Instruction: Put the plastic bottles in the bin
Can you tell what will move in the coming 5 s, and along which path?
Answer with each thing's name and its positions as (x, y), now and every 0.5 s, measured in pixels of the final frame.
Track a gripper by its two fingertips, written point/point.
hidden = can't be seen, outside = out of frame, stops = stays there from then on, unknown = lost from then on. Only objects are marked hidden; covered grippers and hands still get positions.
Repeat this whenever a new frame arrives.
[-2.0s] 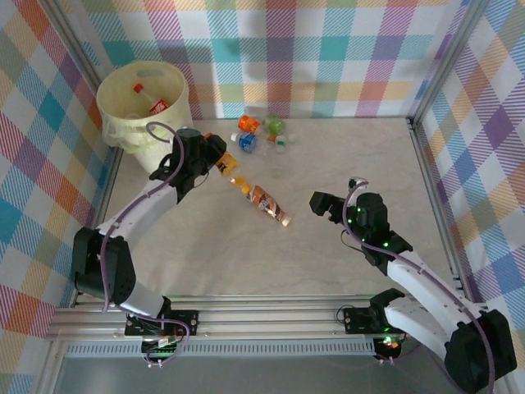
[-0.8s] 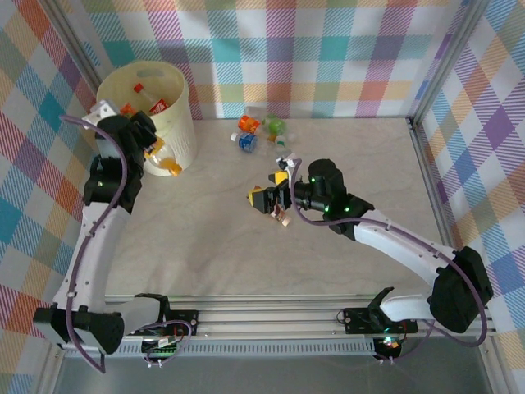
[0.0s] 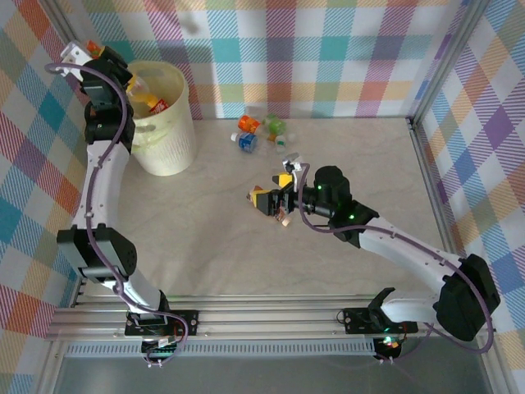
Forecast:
orange drink bottle with yellow cap: (121, 74) (140, 67) (151, 75) (162, 84) (168, 89) stops
brown coffee bottle: (267, 204) (267, 204) (267, 204) (267, 204) (267, 204) (267, 204) (267, 204) (267, 204) (269, 204) (267, 191) (259, 181)
robot's left gripper: (89, 66)/(101, 52) (114, 50)/(130, 42) (136, 54)/(159, 50) (133, 61)/(161, 53) (137, 75)/(162, 61) (151, 108)/(173, 90) (173, 152)/(196, 138) (172, 157)/(196, 143) (179, 168)/(201, 153) (194, 170)/(216, 157) (225, 169)/(248, 161)
robot's right gripper: (253, 194)/(272, 179) (261, 194)/(281, 179) (263, 194)/(285, 179) (264, 195)/(286, 183) (268, 195)/(293, 190) (269, 205)/(295, 201) (268, 218)/(292, 208) (271, 220)/(289, 211) (276, 220)/(285, 214) (273, 211)/(281, 207) (261, 201)/(269, 198)

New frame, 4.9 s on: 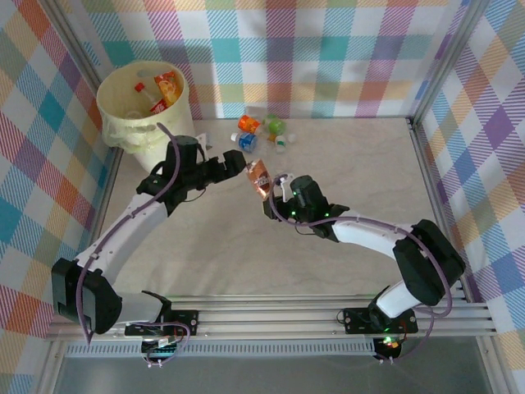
brown coffee bottle: (261, 181) (253, 177) (251, 176) (242, 174) (233, 172) (188, 123) (151, 85) (143, 93) (136, 101) (135, 108) (136, 112)
robot's left gripper: (220, 169)/(243, 160) (236, 169)/(257, 162) (247, 165)/(257, 161) (241, 163)/(251, 159) (224, 159)/(236, 155) (164, 111)/(176, 104) (127, 69)/(142, 61) (94, 68)/(110, 58) (90, 84)/(111, 73) (98, 85)/(125, 69) (111, 87)/(137, 69)
robot's right gripper: (264, 204)/(272, 201) (253, 199)/(260, 196) (251, 198)/(257, 195) (249, 199)/(265, 191) (255, 193)/(278, 182) (258, 191)/(281, 181) (262, 191)/(285, 182) (262, 193)/(286, 184) (262, 195)/(286, 187) (263, 196)/(287, 189) (271, 190)/(298, 190)

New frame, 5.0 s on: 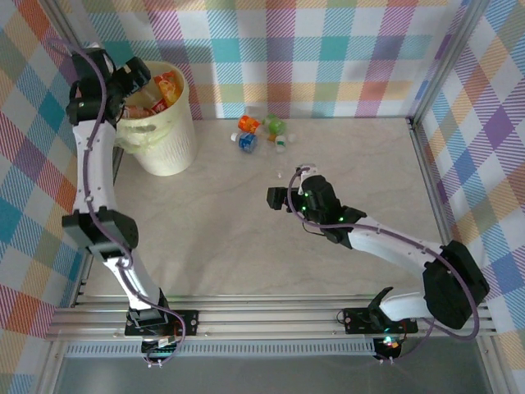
clear bottle with white and green label: (281, 157) (281, 157) hidden hidden hidden hidden (294, 159) (284, 164) (270, 169) (269, 172) (266, 174)
robot's left gripper: (111, 87)/(137, 69) (123, 104)/(144, 83) (157, 144)/(174, 124) (166, 186)/(182, 165) (164, 194)/(179, 172) (166, 194)/(183, 174) (180, 194)/(199, 177) (209, 183)/(229, 169) (250, 171)/(268, 162) (261, 175)/(279, 167) (266, 175)/(279, 169)
robot's right gripper: (271, 190)/(298, 189) (276, 178)/(304, 181) (276, 172)/(300, 174) (266, 169)/(292, 170) (266, 164)/(290, 165) (270, 166)/(287, 167) (280, 172)/(295, 173) (278, 177)/(291, 176) (269, 187)/(279, 184) (264, 188)/(273, 184) (263, 192)/(274, 186)

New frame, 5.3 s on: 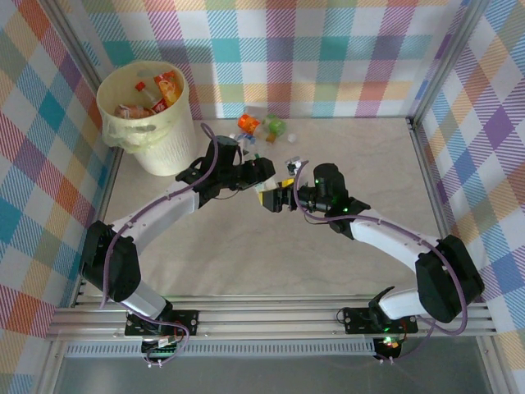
clear bottle with white and green label: (262, 176) (247, 173) (217, 147) (179, 114) (142, 84) (135, 83) (137, 91) (138, 97) stops
robot's left gripper: (260, 177)/(274, 171) (242, 176)/(257, 169) (214, 150)/(231, 142) (163, 104)/(181, 92) (117, 77)/(134, 62) (105, 76)/(120, 60) (110, 85)/(121, 60) (112, 95)/(126, 67) (135, 140)/(150, 114) (196, 201)/(212, 181) (213, 222)/(231, 203)
robot's right gripper: (260, 194)/(276, 186) (274, 182)/(297, 179) (283, 163)/(310, 159) (283, 135)/(312, 131) (278, 145)/(305, 144) (273, 149)/(298, 147) (273, 150)/(298, 148) (269, 147)/(294, 147) (267, 150)/(291, 151) (264, 156)/(286, 158) (265, 145)/(285, 153)

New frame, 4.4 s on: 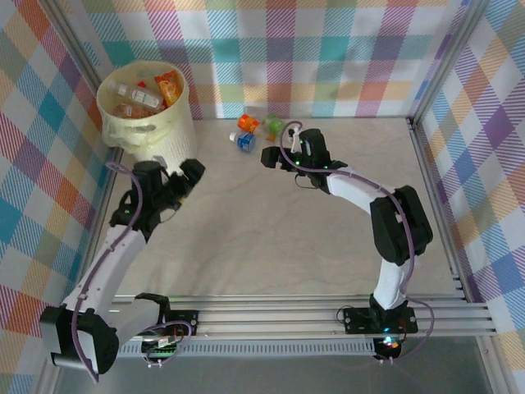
clear bottle with blue label: (249, 144) (249, 144) (249, 144) (249, 144) (245, 147) (244, 151) (251, 159) (253, 174) (245, 190) (237, 191) (231, 188)
robot's left gripper: (187, 188)/(202, 167) (210, 214)/(227, 195) (212, 224)/(230, 205) (209, 216)/(230, 198) (208, 217)/(229, 199) (203, 216)/(222, 197) (204, 216)/(223, 198) (221, 208)/(238, 191) (237, 197)/(250, 181) (243, 189)/(250, 179) (238, 186)/(248, 177)
robot's right gripper: (265, 154)/(286, 157) (265, 148)/(286, 154) (258, 139)/(276, 147) (251, 147)/(270, 150) (242, 154)/(261, 152) (242, 163)/(260, 160) (248, 169)/(262, 166) (263, 195)/(275, 192) (249, 217)/(259, 213) (246, 215)/(257, 212) (252, 208)/(270, 208)

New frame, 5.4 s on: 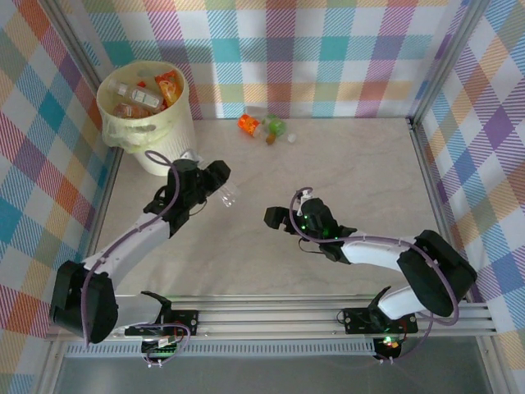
clear bottle with blue label: (214, 181) (178, 141) (165, 127) (153, 113) (146, 104) stops
robot's left gripper: (213, 176)/(225, 166) (169, 137)/(184, 126) (126, 90)/(143, 76) (105, 79)/(121, 61) (101, 98)/(118, 74) (114, 105)/(131, 79) (152, 120)/(170, 98) (179, 160)/(198, 143) (199, 183)/(218, 167) stops
robot's right gripper: (267, 212)/(288, 217) (274, 204)/(296, 208) (274, 200)/(297, 202) (276, 200)/(300, 202) (277, 203)/(301, 205) (276, 201)/(301, 205) (283, 185)/(306, 190) (294, 145)/(313, 154) (295, 131)/(308, 146) (292, 126)/(300, 142) (281, 124)/(290, 138)

